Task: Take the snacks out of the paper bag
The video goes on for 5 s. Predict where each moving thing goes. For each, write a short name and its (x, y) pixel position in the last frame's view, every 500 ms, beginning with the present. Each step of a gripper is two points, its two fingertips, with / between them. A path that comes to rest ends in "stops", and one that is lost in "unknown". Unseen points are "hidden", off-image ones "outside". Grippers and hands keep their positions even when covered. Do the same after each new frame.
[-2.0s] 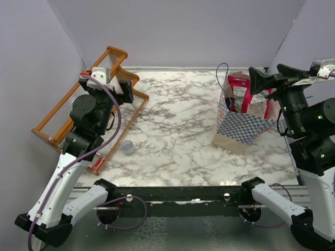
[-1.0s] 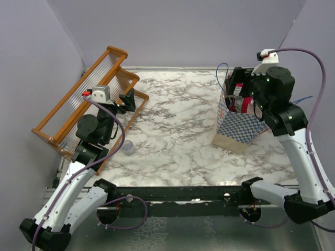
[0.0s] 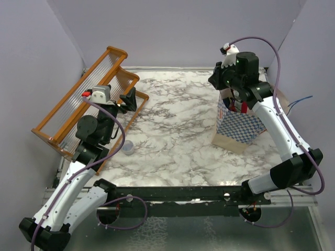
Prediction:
blue checkered paper bag: (245, 114) (219, 117) (199, 122) (191, 123) stops
red snack bag: (249, 97) (219, 101) (195, 107) (185, 110) (185, 110) (185, 110) (185, 110) (185, 109) (186, 108) (187, 96) (211, 72)
blue snack bag: (228, 104) (197, 111) (176, 118) (167, 121) stops
robot's left gripper: (112, 84)/(135, 87) (112, 84)/(135, 87) (107, 84)/(130, 85) (102, 85)/(125, 85) (102, 86)/(125, 85) (103, 86)/(126, 85) (105, 85)/(127, 85) stops
robot's right gripper: (208, 79)/(209, 79) (177, 99)/(178, 98) (144, 114)/(145, 112) (159, 102)/(174, 90) (192, 95)/(214, 82) (191, 98)/(208, 85) (188, 99)/(200, 89) (187, 98)/(195, 91) (190, 94)/(192, 93) (199, 80)/(199, 79) (231, 44)/(231, 44)

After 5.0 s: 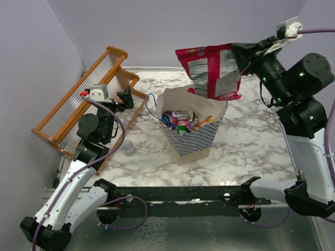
red snack bag: (211, 72) (251, 58) (269, 96) (231, 104) (230, 104) (234, 96) stops
robot's left gripper: (107, 85)/(129, 86) (107, 85)/(129, 86) (107, 85)/(130, 86) (111, 86)/(133, 86) (114, 87)/(136, 88) (116, 87)/(138, 88) (116, 91)/(137, 89) (112, 95)/(132, 90) (133, 94)/(152, 93) (142, 98)/(156, 98) (156, 101)/(158, 101)
robot's right gripper: (232, 43)/(233, 43) (276, 28)/(277, 28) (290, 70)/(292, 70) (251, 88)/(252, 88) (244, 89)/(245, 89) (253, 96)/(253, 96) (254, 106)/(259, 109) (251, 87)/(267, 94) (236, 76)/(250, 77) (222, 85)/(230, 85) (219, 87)/(221, 87)

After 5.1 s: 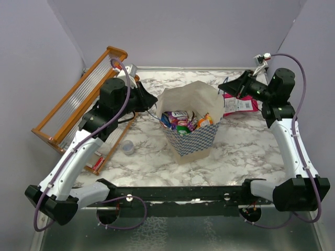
blue checkered paper bag: (191, 121) (179, 110) (172, 106) (173, 110) (170, 112) (167, 112) (167, 112) (167, 112) (167, 112) (169, 111) (169, 108)
blue snack bag: (167, 121) (159, 109) (156, 105) (155, 108) (150, 109) (148, 110) (148, 110) (148, 110) (148, 110) hidden hidden
robot's left gripper: (156, 98)/(157, 98) (147, 75)/(147, 75) (152, 70)/(152, 70) (155, 77)/(155, 77) (154, 82)/(154, 82) (143, 83)/(143, 83) (145, 83)/(145, 83) (146, 83)/(146, 83) (145, 84)/(145, 84) (142, 79)/(142, 79) (150, 59)/(150, 59)
robot's right gripper: (219, 86)/(220, 86) (211, 85)/(212, 85) (197, 98)/(198, 97) (203, 92)/(205, 91) (218, 89)/(231, 82) (164, 96)/(175, 87) (157, 111)/(171, 101) (155, 119)/(164, 112) (158, 111)/(159, 111) (162, 95)/(167, 92) (176, 99)/(184, 95)

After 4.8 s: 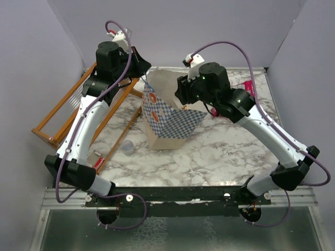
blue checkered paper bag: (171, 110) (165, 105) (170, 111) (174, 121) (174, 123) (174, 122) (174, 121) (173, 123) (172, 124) stops
blue snack bag: hidden (161, 85) (163, 94) (166, 103) (167, 104) (166, 104) (165, 104) (166, 106) (167, 112) (168, 119) (196, 113)
yellow candy packet: hidden hidden (163, 123) (162, 126) (161, 127) (161, 127) (161, 127) (162, 128) (160, 131) (157, 133) (156, 132)
robot's left gripper: (149, 63)/(149, 63) (159, 48)/(159, 48) (183, 58)/(183, 58) (180, 77)/(180, 77) (178, 75)/(178, 75) (176, 77)/(176, 77) (176, 77)/(176, 77) (175, 77)/(175, 77) (172, 75)/(172, 75) (170, 74)/(170, 74) (169, 76)/(169, 76)
robot's right gripper: (175, 94)/(184, 89) (174, 113)/(180, 108) (152, 125)/(156, 121) (172, 133)/(180, 127) (171, 127)/(176, 113) (166, 111)/(168, 97) (165, 108)/(165, 99) (167, 103)/(167, 102) (170, 100)/(170, 100) (174, 101)/(174, 100) (196, 96)/(197, 95)

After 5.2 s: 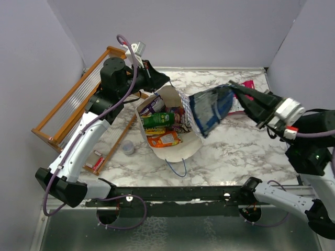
blue checkered paper bag: (169, 124) (168, 125) (165, 126) (165, 126) (165, 128) (165, 130) (165, 130) stops
blue snack bag: (210, 109) (226, 109) (218, 133) (226, 141) stops
robot's left gripper: (169, 77)/(169, 77) (168, 78)/(168, 78) (168, 78)/(168, 78) (168, 78)/(168, 78) (168, 80)/(168, 80) (169, 85)/(169, 85) stops
robot's right gripper: (227, 80)/(228, 79) (234, 100)/(235, 100) (226, 122)/(227, 122) (243, 133)/(245, 135) (242, 108)/(258, 115) (200, 125)/(205, 113) (157, 148)/(160, 134) (161, 142)/(161, 131) (158, 134)/(159, 126) (157, 139)/(158, 128) (154, 139)/(155, 128)

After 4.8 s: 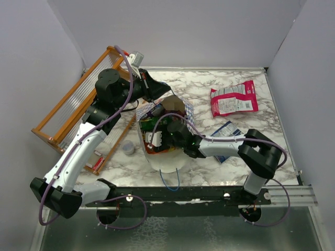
yellow candy packet: (154, 136) (153, 135) (156, 129) (170, 120) (206, 90) (235, 91) (222, 126) (220, 126) stops
robot's right gripper: (156, 140)/(157, 128) (155, 134)/(155, 131) (161, 126)/(162, 124) (171, 126)/(172, 124) (208, 97)/(210, 96) (232, 99)/(234, 99) (223, 128)/(224, 129) (222, 110)/(238, 113) (202, 120)/(211, 105) (164, 143)/(165, 125) (175, 139)/(175, 129)

